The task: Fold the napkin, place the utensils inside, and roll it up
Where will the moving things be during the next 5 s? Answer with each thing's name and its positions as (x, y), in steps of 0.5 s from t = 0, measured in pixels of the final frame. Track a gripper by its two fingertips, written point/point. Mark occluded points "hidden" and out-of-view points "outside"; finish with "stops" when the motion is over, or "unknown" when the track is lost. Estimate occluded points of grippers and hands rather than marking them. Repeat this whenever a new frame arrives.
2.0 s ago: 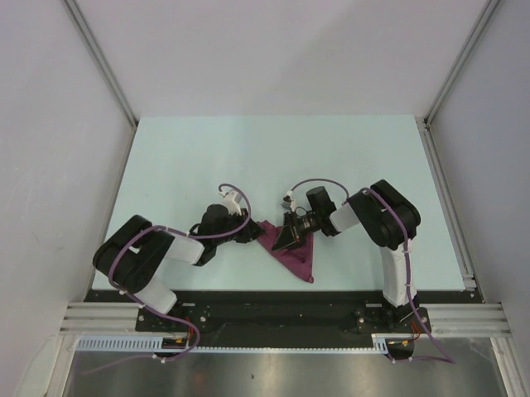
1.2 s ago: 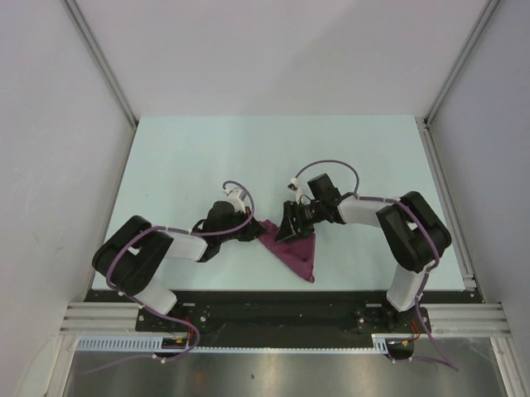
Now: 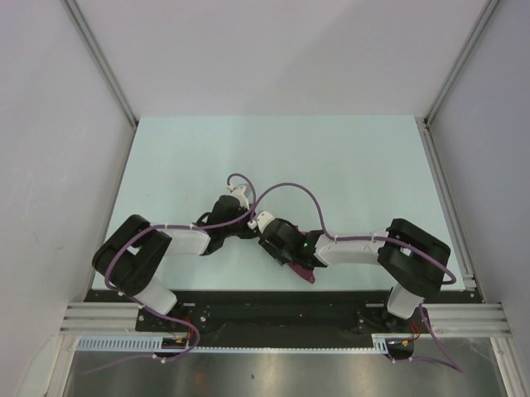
robot's left gripper: (267, 229)/(267, 229) (247, 216)/(267, 215) (242, 229)/(262, 229) (257, 231)/(262, 231) (264, 229)/(264, 229) (265, 229)/(265, 229) (265, 228)/(265, 228) (266, 227)/(266, 227) (266, 227)/(266, 227) (266, 227)/(266, 227) (260, 228)/(267, 227)
robot's right gripper: (276, 252)/(282, 246) (270, 251)/(273, 249) (269, 253)/(271, 252) (271, 251)/(272, 251) (274, 236)/(284, 231) (269, 258)/(280, 244) (270, 255)/(280, 242) (272, 255)/(282, 240) (274, 251)/(285, 236) (277, 248)/(288, 233) (279, 251)/(282, 247)

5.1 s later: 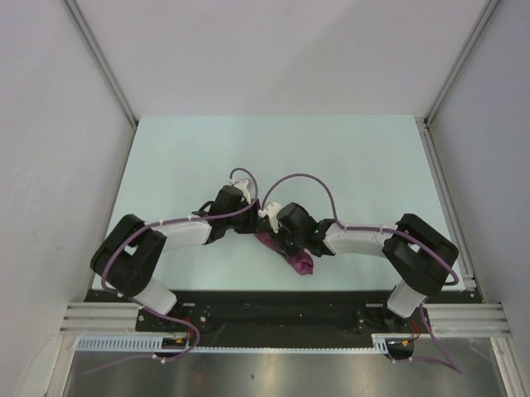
maroon cloth napkin: (286, 247) (281, 247) (280, 246) (281, 245) (282, 243) (283, 241) (284, 239) stops
robot's left gripper: (257, 226)/(268, 226) (242, 229)/(258, 228) (249, 230)/(261, 229) (259, 230)/(259, 230) (261, 229)/(261, 229) (261, 229)/(261, 229) (243, 217)/(261, 214) (240, 221)/(256, 218) (260, 223)/(265, 222) (265, 217)/(266, 216) (265, 217)/(266, 217)
robot's right gripper: (278, 251)/(281, 247) (270, 251)/(273, 249) (270, 250)/(272, 250) (272, 242)/(282, 238) (267, 256)/(280, 239) (274, 252)/(285, 237) (280, 244)/(283, 240) (280, 241)/(283, 239) (275, 241)/(283, 238) (272, 234)/(290, 220) (275, 241)/(288, 226)

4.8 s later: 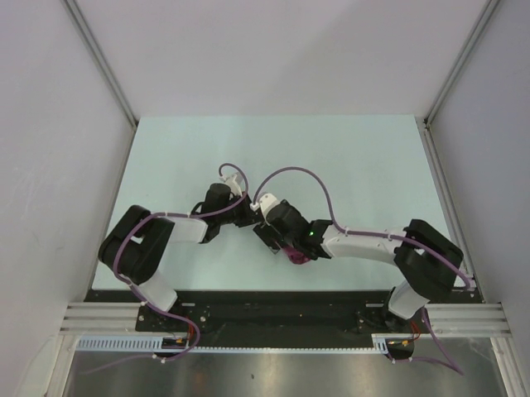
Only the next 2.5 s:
maroon cloth napkin: (284, 236) (284, 236) (285, 235) (296, 220) (301, 208) (302, 205)
robot's left gripper: (265, 217)/(266, 217) (265, 217)/(266, 217) (259, 215)/(271, 213) (222, 191)/(241, 184) (212, 191)/(232, 184) (176, 193)/(199, 189)
robot's right gripper: (270, 238)/(286, 222) (273, 239)/(285, 224) (278, 234)/(284, 228) (292, 220)/(298, 218) (293, 204)/(309, 200) (291, 179)/(316, 171)

